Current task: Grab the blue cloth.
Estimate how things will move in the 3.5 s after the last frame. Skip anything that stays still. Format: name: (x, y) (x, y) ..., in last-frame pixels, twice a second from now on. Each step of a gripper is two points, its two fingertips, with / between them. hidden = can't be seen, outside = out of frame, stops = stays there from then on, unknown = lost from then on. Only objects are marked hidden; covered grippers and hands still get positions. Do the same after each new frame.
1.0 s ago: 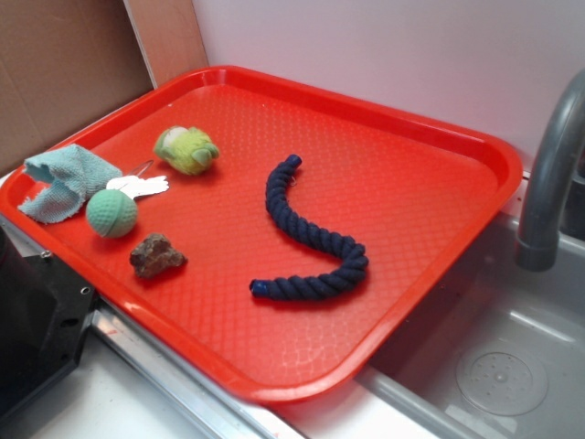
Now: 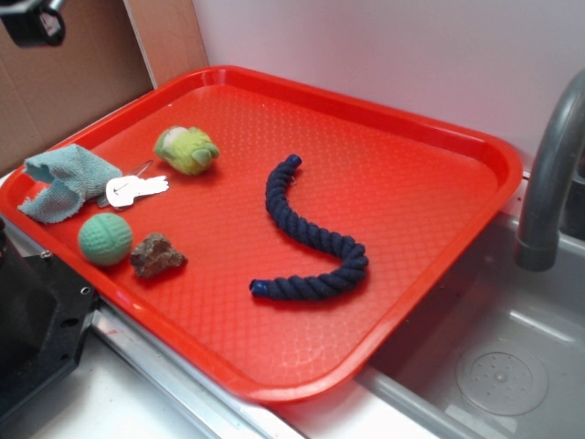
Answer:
blue cloth: (66, 181) (66, 181) (66, 182) (63, 186) (59, 189) (94, 115) (119, 7) (122, 4)
black robot gripper: (0, 46)/(35, 44) (8, 114)/(59, 112) (21, 167)/(86, 166) (34, 180)/(82, 181) (45, 183)/(66, 186) (67, 108)/(87, 112) outside outside

